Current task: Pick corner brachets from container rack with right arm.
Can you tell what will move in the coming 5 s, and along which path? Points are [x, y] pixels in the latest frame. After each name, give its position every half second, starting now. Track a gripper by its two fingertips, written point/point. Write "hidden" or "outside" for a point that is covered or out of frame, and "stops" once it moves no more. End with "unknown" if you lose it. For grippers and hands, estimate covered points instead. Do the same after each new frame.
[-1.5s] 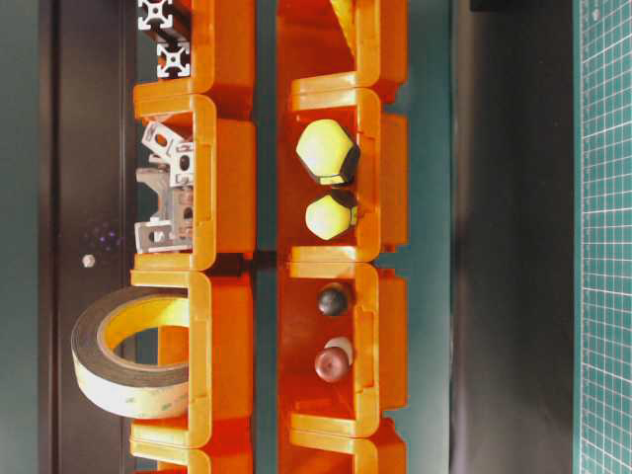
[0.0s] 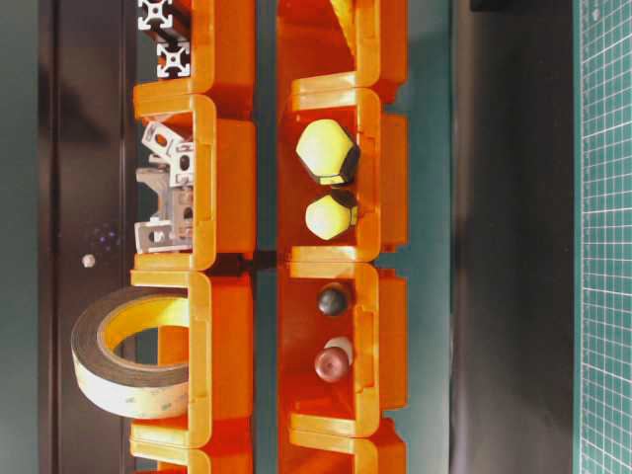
grey metal corner bracket: [158, 188] [158, 188] [158, 188] [159, 188] [161, 187] [161, 183] [153, 179] [117, 166] [80, 152] [49, 141] hidden
black robot gripper: outside [81, 156]/[77, 149] [131, 177]/[125, 170] [156, 192]/[150, 179] [165, 194]/[161, 177] [171, 185]/[166, 176] [164, 182]/[159, 174] [133, 178]/[128, 171] [103, 175]/[97, 168] [89, 162]/[81, 157] [156, 105]/[140, 111]

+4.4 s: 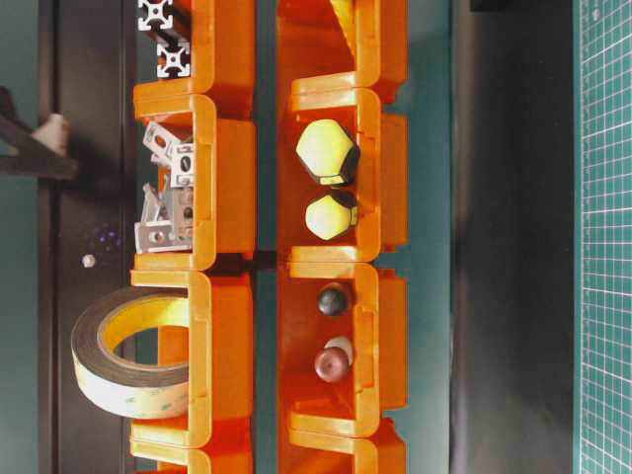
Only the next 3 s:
grey metal corner bracket: [49, 141] hidden hidden hidden [465, 154] [517, 165] hidden
black robot gripper: [77, 172]/[71, 165] [144, 115]/[129, 119] [212, 59]/[188, 72] [382, 139]/[351, 154] [503, 213]/[466, 226] [517, 223]/[462, 238] [461, 226]/[394, 243]

